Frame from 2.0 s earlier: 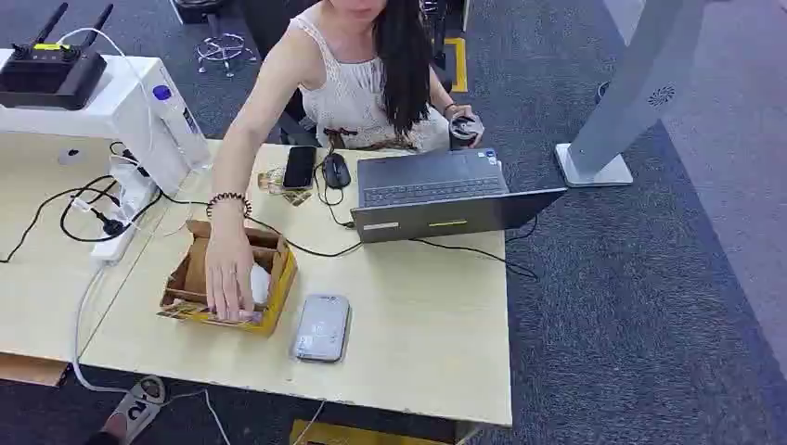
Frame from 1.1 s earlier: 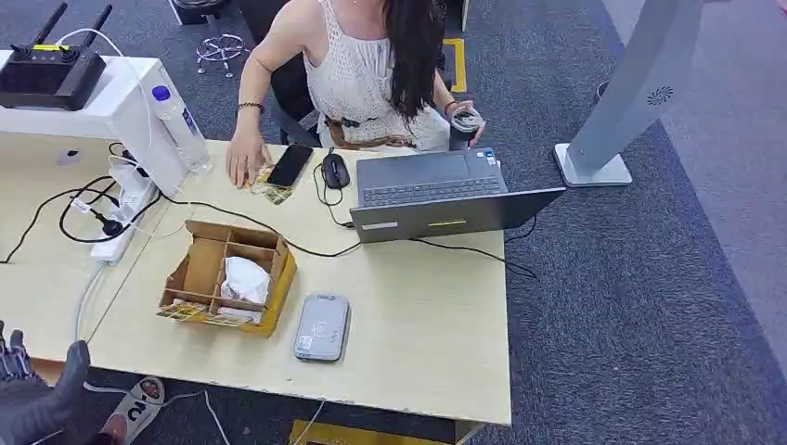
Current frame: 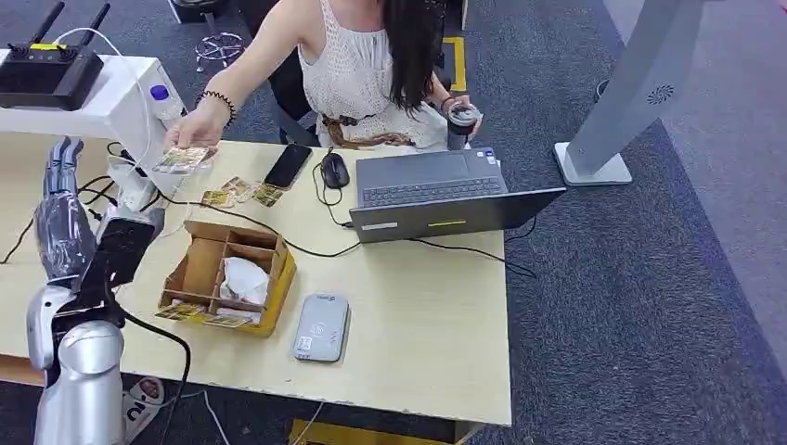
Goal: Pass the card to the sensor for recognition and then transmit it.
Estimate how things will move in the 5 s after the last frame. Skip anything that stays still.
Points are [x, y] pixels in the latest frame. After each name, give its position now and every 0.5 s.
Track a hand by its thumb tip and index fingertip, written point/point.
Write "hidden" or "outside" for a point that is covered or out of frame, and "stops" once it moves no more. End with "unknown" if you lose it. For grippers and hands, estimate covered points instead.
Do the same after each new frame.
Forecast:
yellow printed card: [182, 160] [149, 148] [147, 156] [168, 177] [188, 198] [256, 238] hidden hidden hidden hidden hidden
dark tumbler with clear lid: [460, 128] [460, 128] [460, 128] [460, 128] [460, 128] [460, 128] [457, 108] [451, 75] [447, 42] [447, 14] [453, 13]
five-fingered robot hand: [157, 213]/[76, 140] [136, 170]/[110, 137] [144, 163]/[140, 146] [170, 181]/[167, 164] [197, 199]/[193, 182] [265, 241]/[264, 225] [296, 270]/[297, 253] [302, 289]/[305, 272] [307, 307]/[311, 288] [307, 315]/[310, 297] [299, 301]/[303, 283]
human hand on the left: [176, 145]/[167, 144] [150, 135]/[147, 146] [168, 142]/[164, 159] [215, 161]/[206, 177] [263, 181]/[248, 195] stops
human hand on the right: [444, 113]/[475, 133] [444, 113]/[475, 133] [444, 113]/[475, 133] [444, 113]/[475, 133] [444, 113]/[475, 133] [444, 113]/[475, 133] [445, 88]/[471, 108] [446, 45]/[466, 66] [448, 11]/[461, 32] outside outside

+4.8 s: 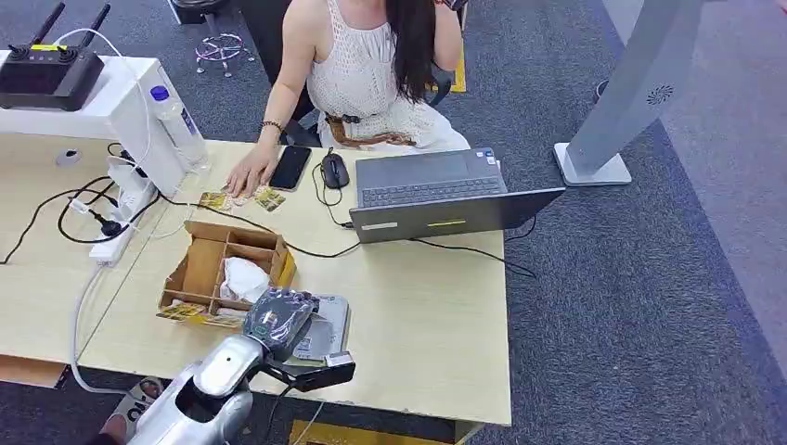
yellow printed card: hidden hidden [254, 221] [201, 153] [173, 118] [210, 130] [252, 156] [250, 182] stops
dark tumbler with clear lid: [450, 1] [457, 30] [467, 79] [460, 118] [456, 123] [457, 124] [457, 124] [457, 126] [455, 128] stops
five-fingered robot hand: [307, 318]/[312, 300] [286, 275]/[290, 257] [254, 231]/[254, 211] [198, 161]/[193, 143] [171, 125]/[165, 108] [174, 133]/[160, 87] [186, 153]/[164, 77] [215, 206]/[192, 137] [246, 297]/[227, 234] [265, 380]/[259, 309] [266, 425]/[266, 348]
human hand on the left: [263, 181]/[248, 195] [264, 181]/[248, 195] [264, 181]/[249, 194] [213, 123]/[211, 153] [181, 105]/[182, 121] [216, 124]/[221, 134] [255, 148]/[261, 156] [258, 163]/[252, 166] [266, 161]/[258, 166] stops
human hand on the right: outside outside [452, 58]/[485, 68] [444, 103]/[476, 117] [440, 107]/[472, 121] [441, 108]/[473, 122] [441, 108]/[473, 123] [441, 110]/[473, 124] [439, 112]/[471, 127] stops

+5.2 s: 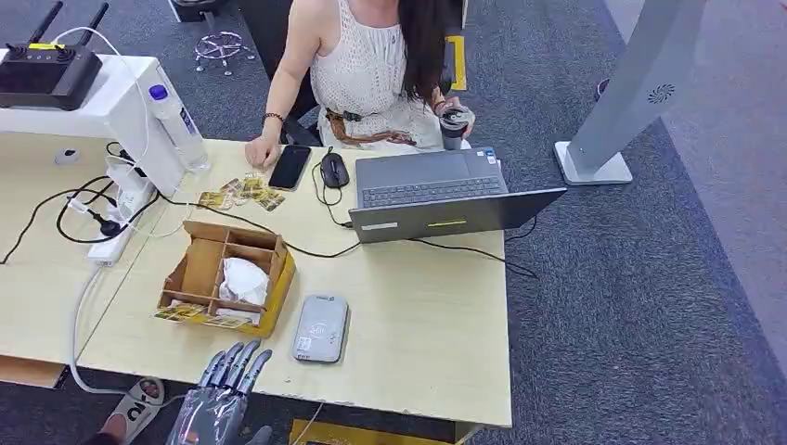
dark tumbler with clear lid: [453, 130] [451, 132] [453, 130] [444, 134] [432, 137] [404, 139] [390, 133] [345, 103] [303, 99] [264, 111] [232, 123]
five-fingered robot hand: [267, 429]/[268, 352] [261, 417]/[253, 342] [214, 365]/[194, 299] [208, 363]/[187, 297] [206, 357]/[187, 292] [218, 337]/[209, 274] [223, 341]/[214, 277] [223, 339]/[213, 277] [224, 334]/[214, 279] [225, 328]/[216, 284] [226, 323]/[218, 289]
human hand on the left: [267, 162]/[259, 167] [267, 162]/[259, 167] [267, 162]/[259, 167] [266, 159]/[258, 163] [265, 156]/[257, 159] [262, 152]/[255, 156] [262, 145]/[256, 150] [310, 125]/[298, 109] [310, 120]/[291, 102] [276, 124]/[252, 118] [249, 128]/[223, 129]
human hand on the right: [437, 113]/[469, 129] [435, 114]/[467, 129] [438, 113]/[469, 129] [432, 118]/[460, 135] [422, 122]/[446, 142] [398, 124]/[416, 147] [384, 118]/[395, 143] [338, 78]/[336, 93] outside outside outside

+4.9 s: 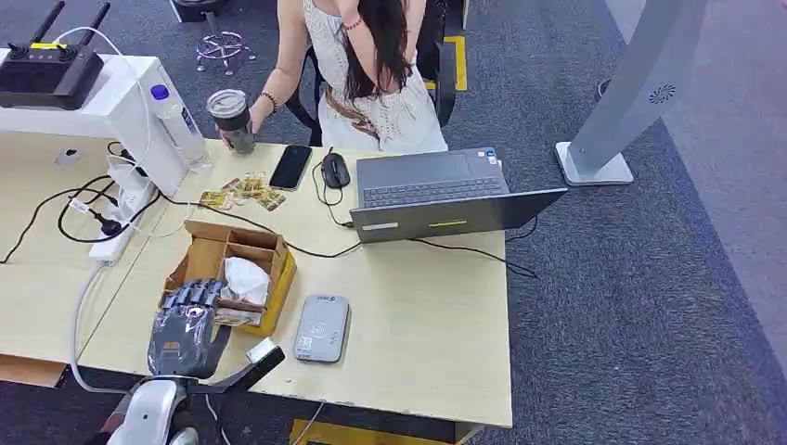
yellow printed card: [226, 316] [228, 312] [229, 309] [228, 304] [225, 298] [222, 292] [214, 268] [188, 195] [181, 108] [204, 139] [227, 170]
dark tumbler with clear lid: [232, 122] [229, 128] [225, 134] stops
five-fingered robot hand: [226, 323]/[218, 288] [224, 320]/[218, 293] [221, 316]/[219, 299] [218, 311]/[216, 297] [215, 304]/[212, 290] [211, 298]/[207, 283] [200, 273]/[199, 259] [171, 197]/[172, 184] [167, 112]/[165, 95] [171, 175]/[142, 136] [174, 238]/[119, 178]
human hand on the left: [250, 128]/[221, 130] [247, 127]/[228, 123] [245, 127]/[236, 115] [254, 131]/[246, 122] [272, 139]/[260, 139] [289, 146]/[273, 155] [278, 139]/[268, 151] [252, 108]/[241, 141] [197, 106]/[186, 124] [222, 123]/[213, 136] [248, 140]/[240, 149]

